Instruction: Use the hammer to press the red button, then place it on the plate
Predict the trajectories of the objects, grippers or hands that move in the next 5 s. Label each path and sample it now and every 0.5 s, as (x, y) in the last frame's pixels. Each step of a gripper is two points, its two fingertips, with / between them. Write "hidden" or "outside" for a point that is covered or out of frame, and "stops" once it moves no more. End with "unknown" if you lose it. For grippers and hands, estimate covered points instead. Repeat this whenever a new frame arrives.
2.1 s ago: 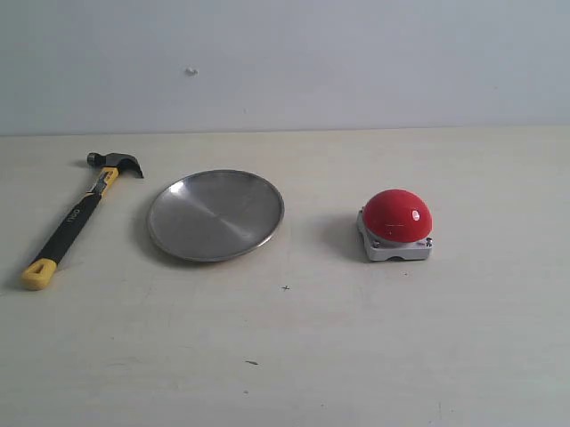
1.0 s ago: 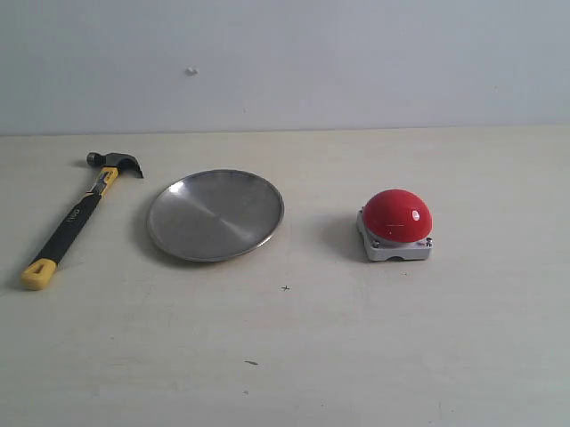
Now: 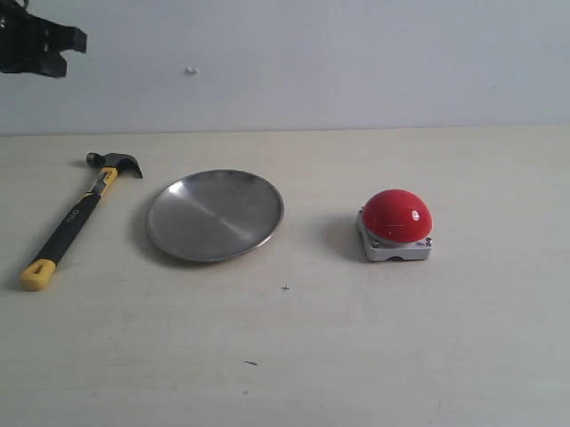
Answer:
black and yellow claw hammer: (78, 217) (78, 217) (78, 217) (78, 217) (78, 217) (79, 217) (79, 217) (77, 217) (78, 217) (88, 212) (105, 199)
robot's left gripper: (66, 72)/(66, 72) (87, 116)/(87, 116) (93, 144)/(113, 145) (81, 163)/(110, 164) (89, 175)/(119, 176) (95, 180)/(126, 182) (96, 190)/(125, 192) (101, 190)/(119, 192) (99, 188)/(117, 190) (110, 185)/(128, 186) (126, 171)/(142, 170)

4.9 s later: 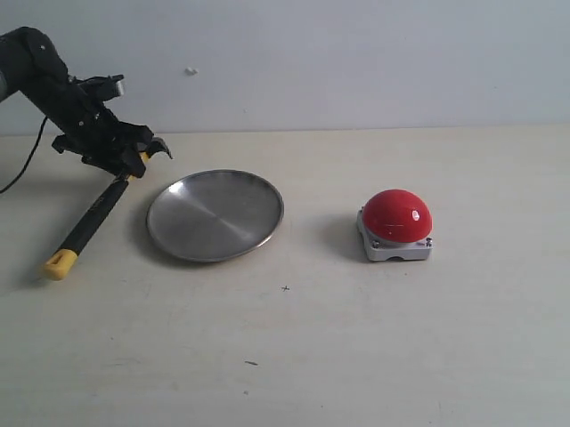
black and yellow claw hammer: (104, 204) (107, 182) (110, 160) (154, 158) (173, 152) (174, 150) (183, 153) (186, 157) (199, 164) (209, 151) (217, 145)
robot's left gripper: (128, 174)/(144, 172) (127, 163)/(142, 160) (133, 125)/(147, 121) (178, 123)/(191, 120) (193, 116)/(207, 113) (195, 115)/(208, 112) (206, 117)/(219, 114) (211, 122)/(224, 119) (230, 126)/(243, 124) (237, 107)/(251, 106) (247, 106)/(261, 105)
robot's right gripper: outside outside (535, 114)/(540, 118) (271, 175)/(271, 175) (196, 177)/(224, 196) (195, 172)/(225, 194) (178, 145)/(211, 167) (180, 160)/(211, 181) (177, 153)/(208, 174) (174, 165)/(202, 189) (170, 152)/(197, 176)

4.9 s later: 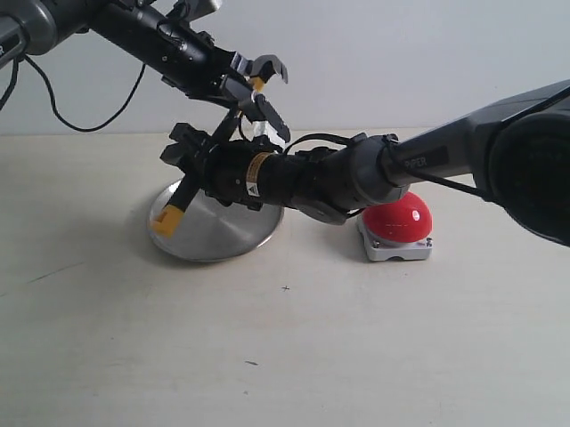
black and yellow claw hammer: (217, 144) (217, 147) (218, 152) (221, 161) (224, 171) (291, 171) (374, 170) (422, 178) (436, 159) (452, 147) (461, 173)
robot's left gripper: (244, 105)/(258, 104) (243, 109)/(257, 108) (244, 111)/(258, 110) (243, 110)/(260, 109) (193, 71)/(218, 67) (142, 45)/(142, 45) (142, 107)/(142, 107) (66, 69)/(66, 69) outside outside outside
robot's right gripper: (168, 151)/(195, 175) (176, 157)/(202, 179) (181, 157)/(194, 168) (181, 159)/(194, 170) (198, 177)/(212, 186) (261, 95)/(282, 94) (346, 121)/(369, 117) (389, 179)/(411, 176) (401, 162)/(424, 159) (418, 138)/(443, 135) (439, 201)/(463, 197)

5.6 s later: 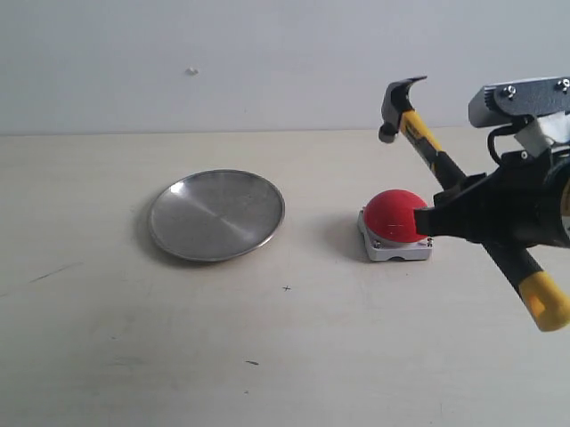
black and yellow claw hammer: (473, 205) (427, 172) (380, 139) (323, 129) (261, 152) (248, 173) (235, 189) (224, 186) (221, 191) (219, 202) (217, 209)
robot's right gripper: (434, 200)/(458, 196) (422, 263)/(445, 260) (395, 132)/(418, 132) (285, 143)/(303, 131) (253, 156)/(263, 137) (250, 183)/(256, 166) (229, 198)/(235, 180) (216, 194)/(223, 177) (213, 203)/(222, 188) (218, 218)/(225, 201) (222, 220)/(235, 192)

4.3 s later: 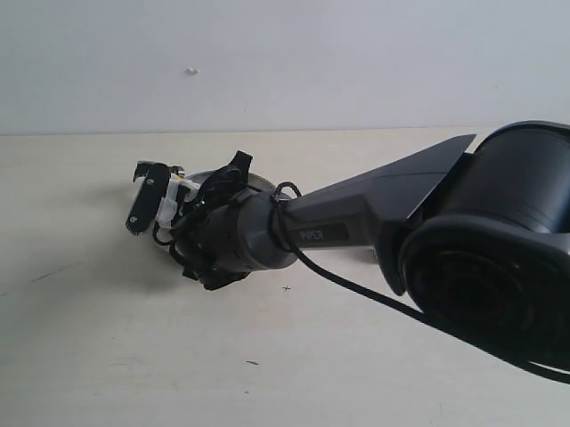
black and yellow claw hammer: (220, 197) (217, 209) (217, 209) hidden hidden (217, 209) stops
robot's right gripper: (214, 210)/(222, 194) (221, 218)/(231, 194) (222, 214)/(239, 187) (167, 186)/(168, 186) (215, 148)/(215, 147) (319, 80)/(320, 80) outside outside outside outside outside

